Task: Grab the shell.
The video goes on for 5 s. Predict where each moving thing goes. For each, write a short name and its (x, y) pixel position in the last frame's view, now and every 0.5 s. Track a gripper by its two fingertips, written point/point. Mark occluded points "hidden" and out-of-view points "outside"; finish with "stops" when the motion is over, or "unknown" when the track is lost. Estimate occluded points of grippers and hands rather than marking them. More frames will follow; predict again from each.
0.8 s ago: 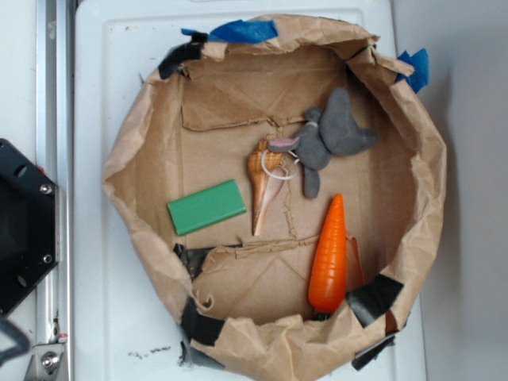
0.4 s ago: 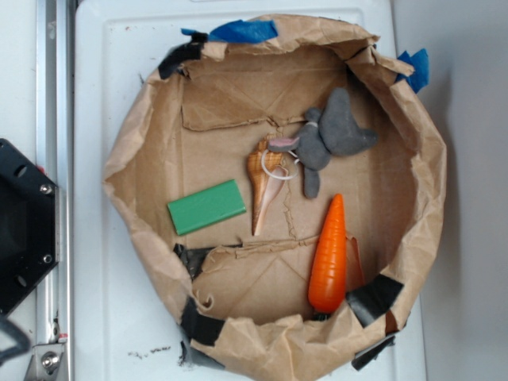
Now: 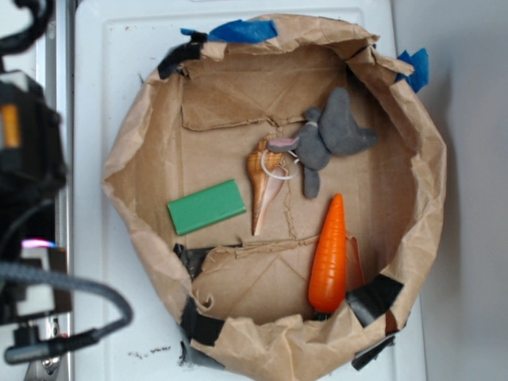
robot's right gripper: (40, 158)/(51, 286) (93, 180)/(108, 295) (191, 148)/(207, 248) (248, 126)/(271, 220) (287, 128)/(311, 203) (299, 135)/(321, 204) (283, 155)/(318, 219) (262, 182)/(298, 247) (242, 185)/(274, 248) (265, 174)/(301, 236) (269, 161)/(305, 220)

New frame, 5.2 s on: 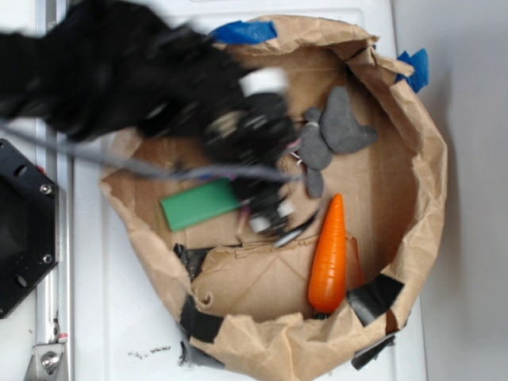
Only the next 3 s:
orange spiral seashell: hidden (245, 173) (244, 176) (251, 180) (260, 177) (259, 152) (258, 141)
green rectangular block: (200, 204) (193, 191) (187, 191) stops
robot's right gripper: (247, 169)/(280, 228) (228, 182)/(256, 237) (230, 196)/(246, 229) (237, 210)/(250, 232) (240, 205)/(253, 231) (241, 178)/(256, 209) (249, 172)/(264, 206)

